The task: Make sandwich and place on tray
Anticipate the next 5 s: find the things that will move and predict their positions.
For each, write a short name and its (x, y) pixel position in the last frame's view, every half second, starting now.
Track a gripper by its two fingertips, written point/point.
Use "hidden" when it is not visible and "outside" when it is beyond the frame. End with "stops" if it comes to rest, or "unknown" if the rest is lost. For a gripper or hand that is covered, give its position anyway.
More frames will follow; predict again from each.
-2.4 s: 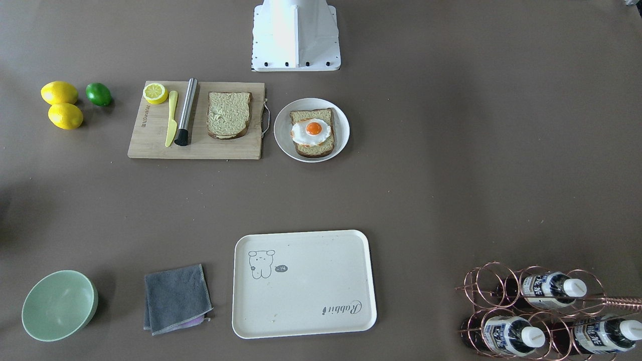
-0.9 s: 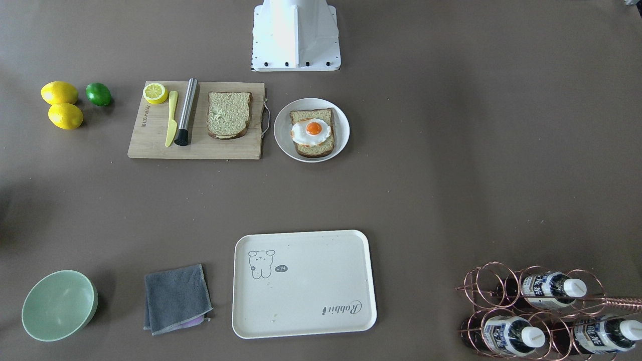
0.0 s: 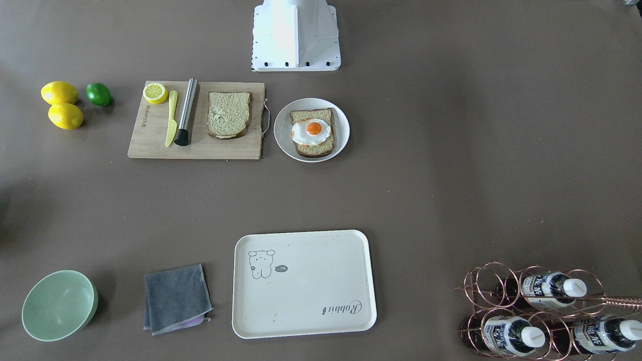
plain bread slice: (229, 114) (229, 114) (229, 114) (229, 114) (229, 114) (229, 114) (229, 114) (229, 114) (229, 114) (240, 113) (254, 111)
robot's right gripper: outside outside (40, 135)/(1, 139) (137, 105)/(100, 106) (208, 95)/(177, 96) (236, 97)/(209, 97) (230, 107)/(207, 107) (226, 112)/(203, 111) (223, 112)/(205, 112) (215, 114)/(213, 114) (229, 110)/(227, 111)

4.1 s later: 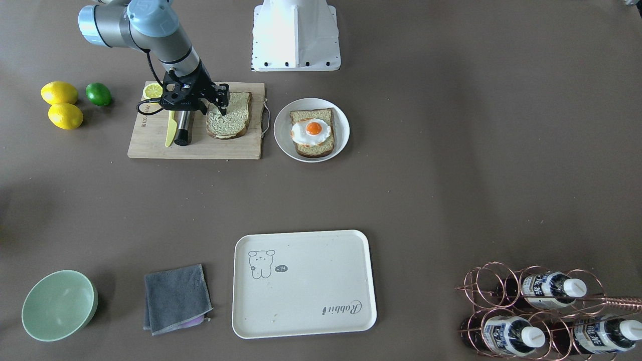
plain bread slice: (229, 114) (242, 112) (256, 111) (278, 112) (301, 115) (313, 120) (321, 127) stops
robot's left gripper: outside outside outside outside outside outside outside outside/(635, 107) (591, 124)/(562, 122) (472, 121)/(445, 120) (389, 113)/(363, 111)
robot's right gripper: (222, 112)/(206, 113) (215, 114)/(214, 114) (234, 109)/(233, 109) (265, 105)/(264, 105) (292, 115)/(290, 115) (294, 121)/(292, 121) (301, 122)/(299, 122) (312, 122)/(286, 126) (297, 124)/(266, 129) (249, 136)/(216, 141) (188, 145)/(152, 150)

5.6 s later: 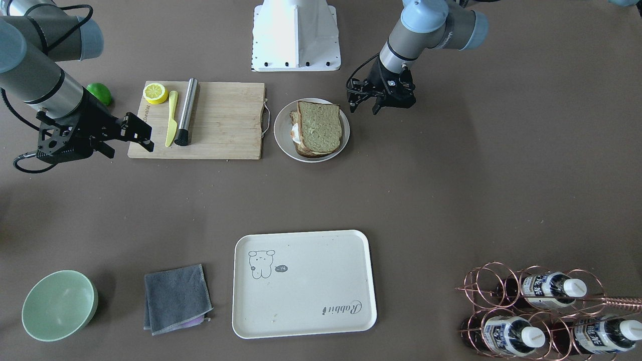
plain bread slice: (320, 127) (320, 127) (320, 127) (320, 127) (318, 128) (318, 133) (327, 165) (331, 205) (328, 242) (321, 264) (317, 273)
white plate with egg toast: (312, 130) (312, 130) (312, 130) (312, 130) (311, 131) (311, 136) (318, 168) (322, 206) (319, 242) (313, 264) (309, 272)
robot's left gripper: (356, 118)/(340, 117) (351, 123)/(340, 122) (348, 126)/(337, 125) (346, 127)/(339, 126) (343, 127)/(342, 127) (346, 133)/(345, 133) (357, 151)/(356, 151) (364, 208)/(363, 208) (357, 253)/(356, 253) (354, 267)/(353, 267) (349, 265)/(348, 266)

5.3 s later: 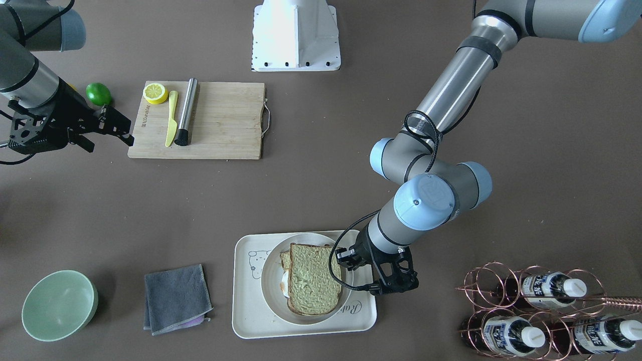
robot's left gripper: (352, 265)/(345, 266) (366, 257)/(343, 259) (436, 220)/(411, 221) (567, 172)/(537, 169) outside/(633, 136) outside outside stops
robot's right gripper: (134, 143)/(97, 149) (130, 145)/(93, 151) (88, 152)/(46, 158) (4, 154)/outside outside outside stops

